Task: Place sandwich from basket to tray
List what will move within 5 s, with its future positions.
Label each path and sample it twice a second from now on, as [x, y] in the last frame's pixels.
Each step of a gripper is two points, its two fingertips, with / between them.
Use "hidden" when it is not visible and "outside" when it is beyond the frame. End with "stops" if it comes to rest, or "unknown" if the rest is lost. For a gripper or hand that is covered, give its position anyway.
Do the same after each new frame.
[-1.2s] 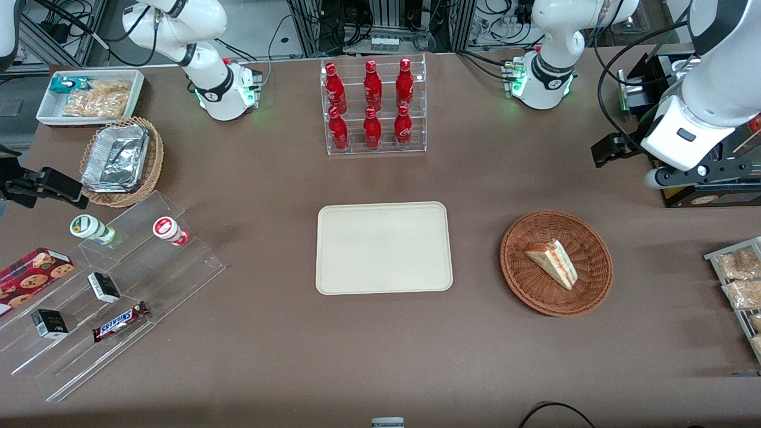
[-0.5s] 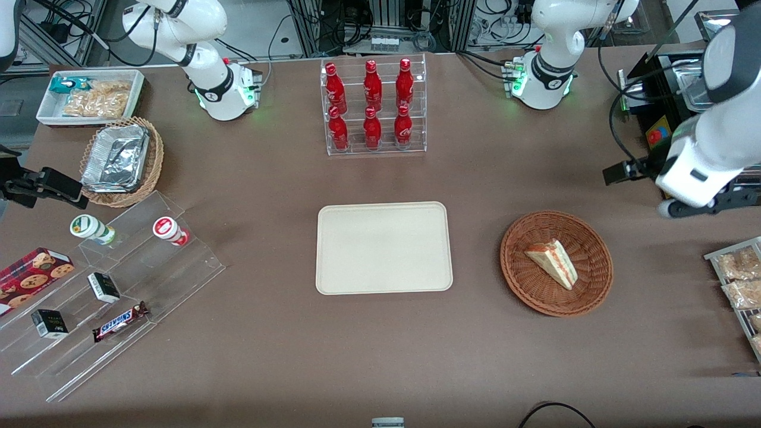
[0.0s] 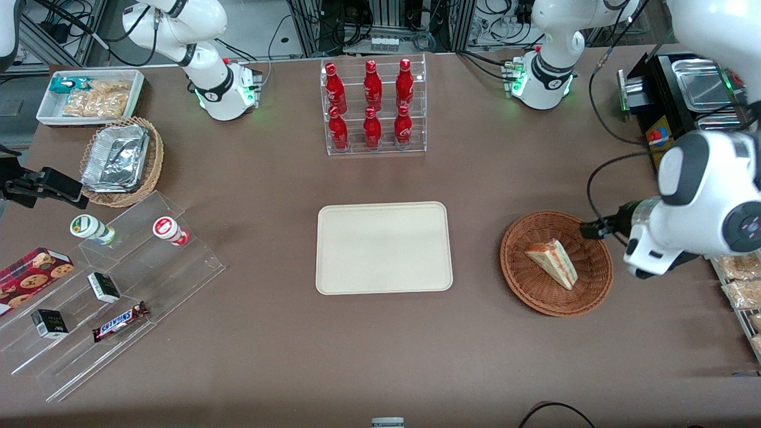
triangular sandwich: [553, 263] [553, 263] [553, 263] [553, 263] [553, 263] [553, 263] [555, 262] [503, 257] [446, 251] [399, 243] hidden
gripper: [583, 227]/[618, 211] [562, 262]/[589, 241] [541, 271]/[565, 249] [542, 270]/[567, 249] [539, 263]/[564, 243] [544, 258]/[559, 245] [551, 254]/[556, 250] [526, 254]/[532, 250] [445, 232]/[450, 231] [394, 221]/[399, 221] [380, 225]/[394, 224]

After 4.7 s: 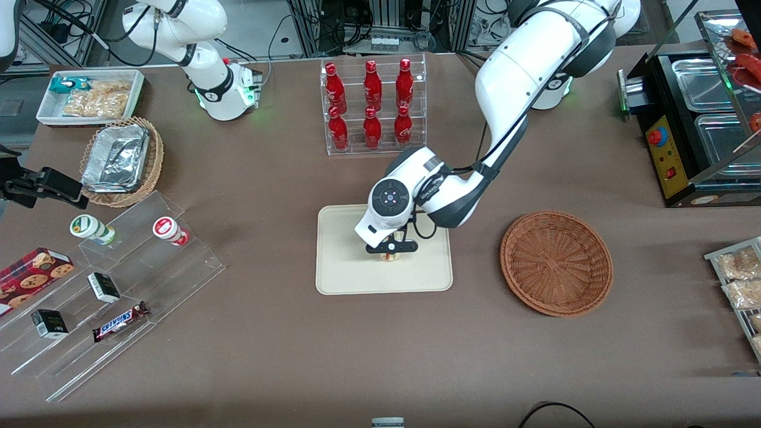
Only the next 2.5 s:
gripper: [388, 222]/[393, 222] [377, 230]/[402, 230] [395, 232]/[431, 228] [505, 217]/[549, 206] [603, 185]/[651, 174] [613, 147]/[661, 135]

